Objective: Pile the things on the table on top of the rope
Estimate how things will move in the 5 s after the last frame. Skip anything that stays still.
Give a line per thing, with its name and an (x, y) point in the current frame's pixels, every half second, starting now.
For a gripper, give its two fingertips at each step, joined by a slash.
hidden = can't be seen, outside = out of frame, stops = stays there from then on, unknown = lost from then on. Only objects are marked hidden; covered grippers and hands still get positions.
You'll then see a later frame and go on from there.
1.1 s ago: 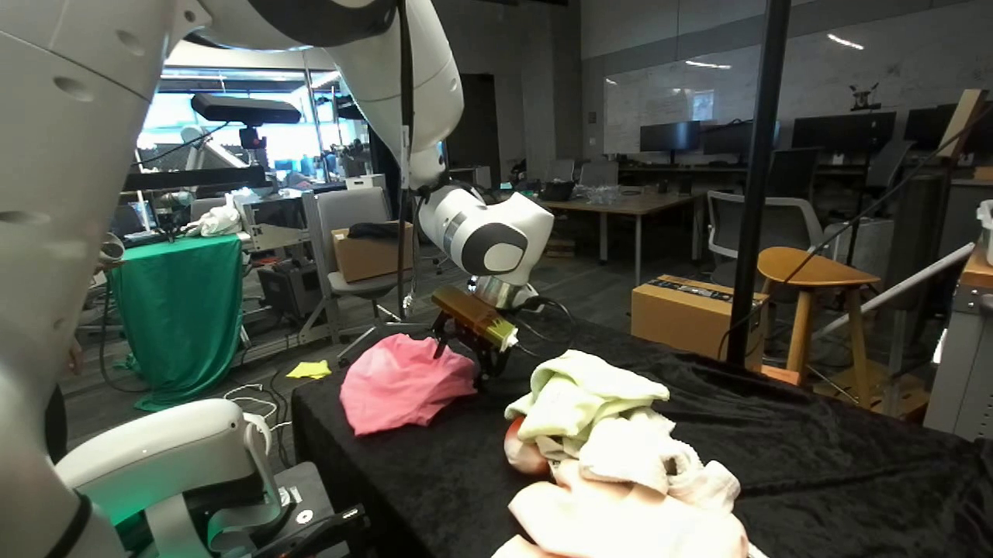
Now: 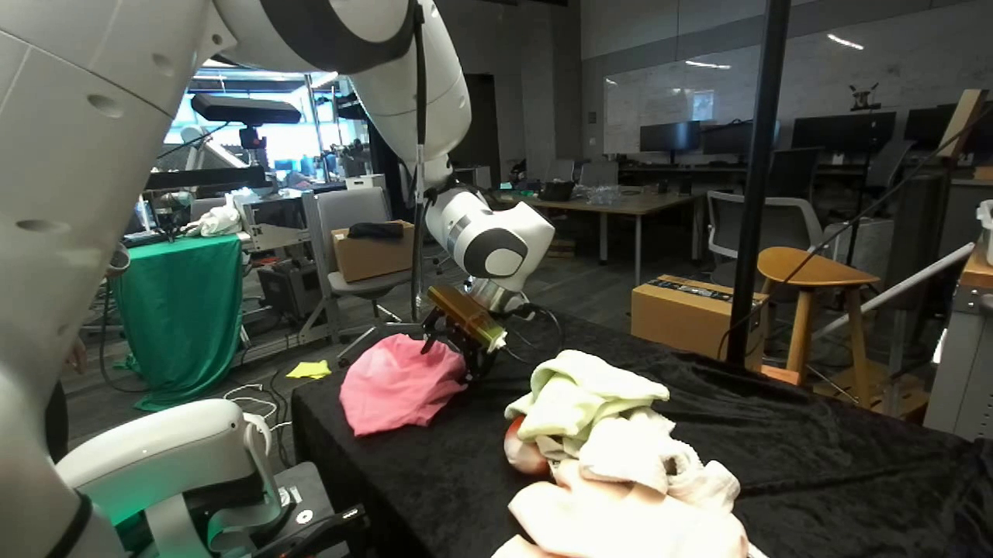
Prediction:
pink cloth: (402, 381) (400, 381) (397, 381) (400, 378) (414, 369) (448, 352) (481, 335) (542, 332) (601, 326) (655, 341) (665, 382)
gripper: (458, 383)/(425, 354) (454, 380)/(429, 357) (443, 368)/(436, 362) (444, 352)/(442, 349) (456, 326)/(454, 323) (481, 292)/(478, 290) (511, 274)/(508, 271) (565, 253)/(562, 250) (628, 243)/(623, 239) (702, 265)/(696, 261) (739, 340)/(733, 334)

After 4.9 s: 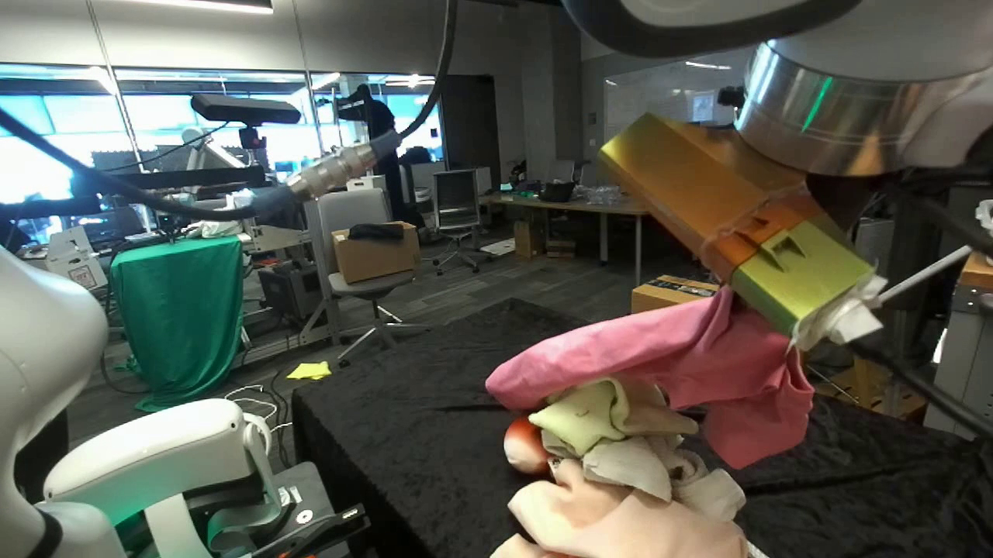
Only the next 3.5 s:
pink cloth: (667, 369) (658, 417) (648, 457) (638, 468) (635, 467) stops
gripper: (734, 311)/(728, 306) (729, 457)/(723, 451) (636, 547)/(630, 541) (606, 553)/(600, 549) (637, 536)/(609, 515) (666, 451)/(593, 419) (594, 327)/(519, 316) (538, 252)/(459, 255)

